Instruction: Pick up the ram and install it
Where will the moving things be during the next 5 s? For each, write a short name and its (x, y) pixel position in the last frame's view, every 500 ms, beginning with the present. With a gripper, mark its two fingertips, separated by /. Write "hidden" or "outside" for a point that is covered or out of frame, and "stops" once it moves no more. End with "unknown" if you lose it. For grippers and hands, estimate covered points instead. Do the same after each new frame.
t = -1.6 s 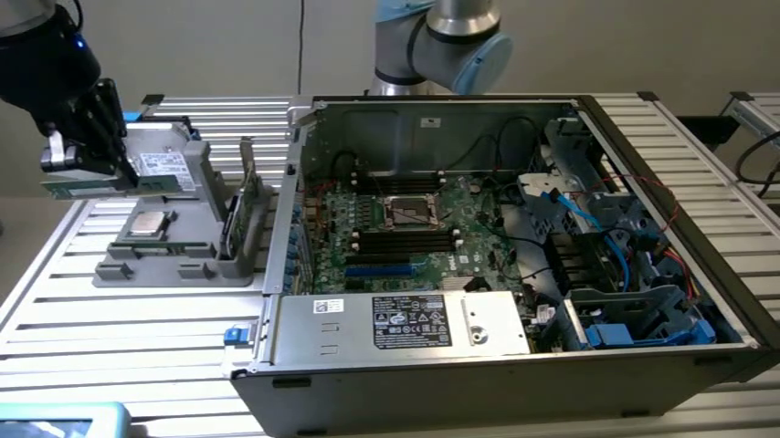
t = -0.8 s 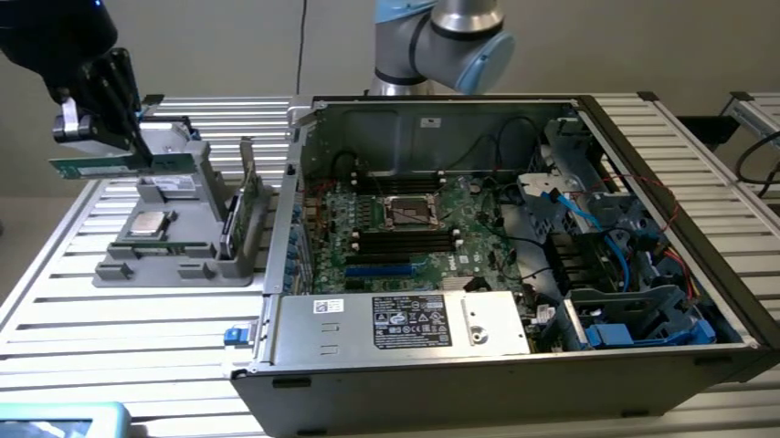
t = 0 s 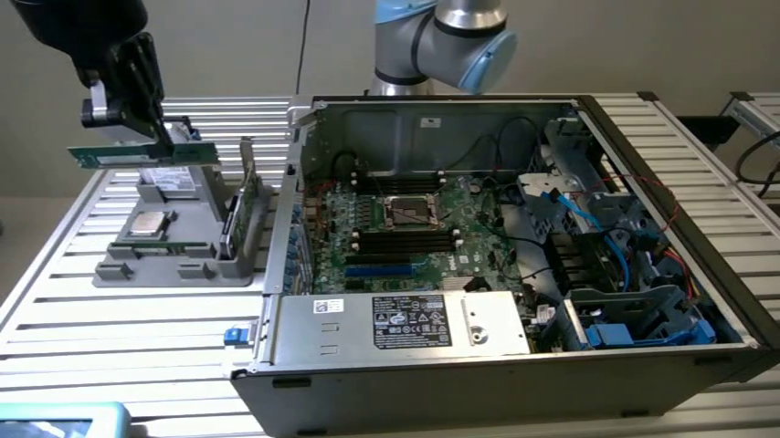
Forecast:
green RAM stick: (144, 156) (160, 149) (177, 143) (193, 137) (210, 134) (232, 133) (255, 133) (280, 133) (304, 133) (329, 134) (349, 135)
gripper: (163, 153)/(162, 156) (180, 146)/(179, 149) (197, 139)/(196, 142) (212, 134)/(212, 137) (227, 132)/(226, 135) (245, 132)/(245, 134) (269, 131)/(269, 134) (293, 131)/(294, 133) (318, 131)/(319, 133) (342, 132)/(343, 134) (366, 133)/(367, 136)

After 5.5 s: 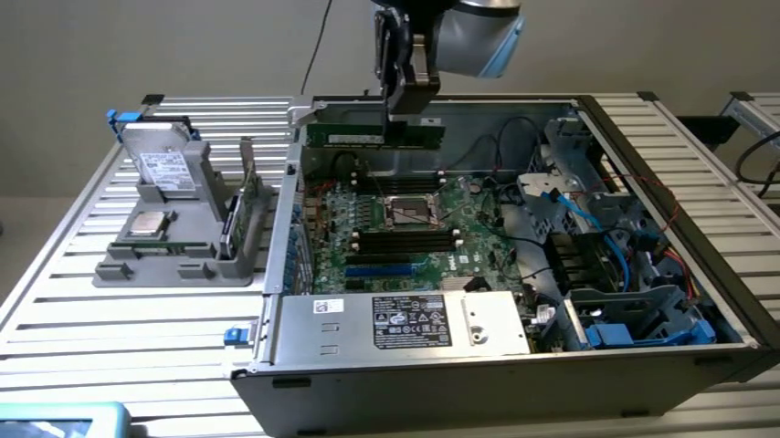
green RAM stick: (375, 136) (385, 134) (394, 131) (398, 130) (402, 128) (403, 127) (404, 126) (406, 124) (409, 125) stops
gripper: (389, 135)/(390, 138) (403, 133)/(404, 135) (409, 130)/(409, 133) (414, 128)/(414, 130) (418, 127)/(419, 129) (420, 125)/(420, 128) (419, 123)/(420, 126) (420, 122)/(421, 124) (424, 122)/(424, 124) stops

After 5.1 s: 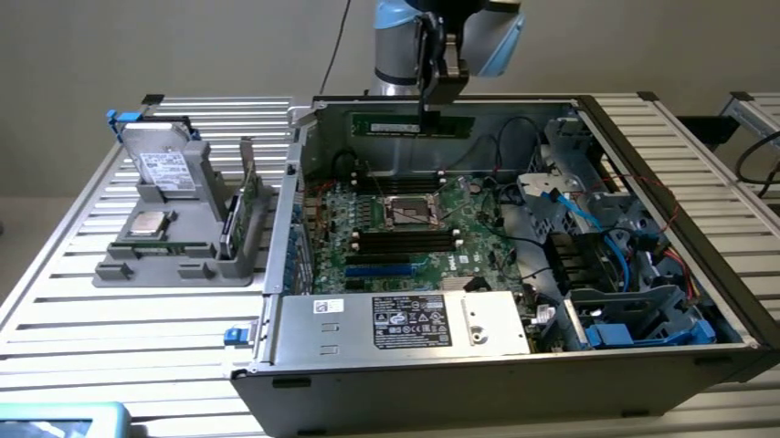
green RAM stick: (413, 127) (412, 127) (412, 127) (412, 128) (412, 133) (411, 137) (411, 141) (411, 146) (411, 152) (410, 158) (409, 164)
gripper: (427, 124)/(427, 126) (426, 125)/(426, 127) (425, 125)/(426, 127) (425, 125)/(425, 127) (423, 128)/(424, 130) (422, 133)/(423, 135) (423, 138)/(423, 140) (424, 144)/(424, 145) (423, 150)/(424, 152) (423, 156)/(423, 157) (422, 161)/(422, 163)

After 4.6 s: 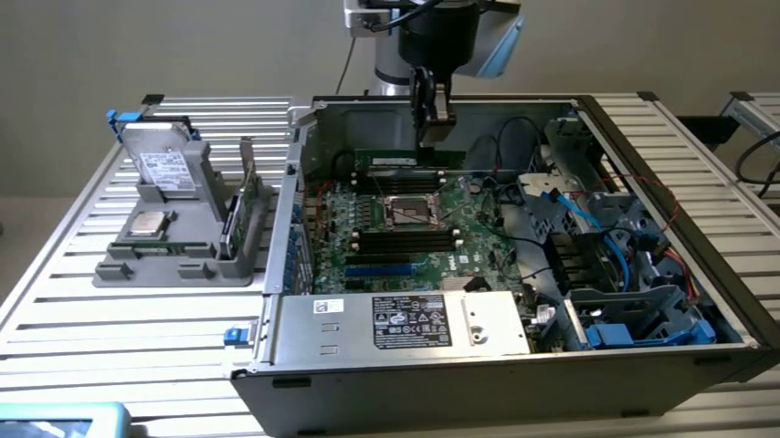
green RAM stick: (409, 159) (409, 165) (409, 171) (409, 175) (409, 179) (409, 183) (409, 187) (409, 191) (409, 196) (409, 201) (409, 206)
gripper: (422, 157)/(423, 159) (421, 163)/(422, 164) (420, 168)/(421, 170) (420, 174)/(420, 176) (420, 178)/(421, 180) (421, 182)/(421, 184) (421, 186)/(421, 187) (421, 190)/(421, 191) (420, 195)/(421, 197) (420, 199)/(421, 201) (421, 204)/(421, 206)

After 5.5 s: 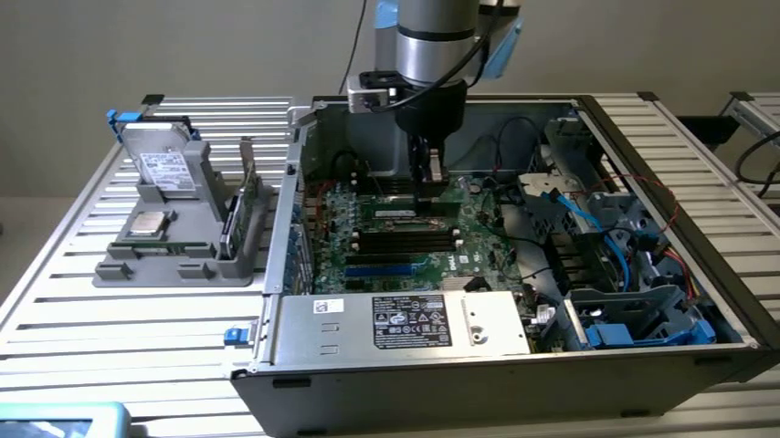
green RAM stick: (409, 211) (409, 215) (409, 219) (409, 223) (409, 226) (409, 228) stops
gripper: (421, 209)/(421, 211) (420, 213)/(421, 215) (420, 217)/(421, 219) (420, 222)/(420, 224) (420, 224)/(420, 226) (420, 226)/(421, 228) stops

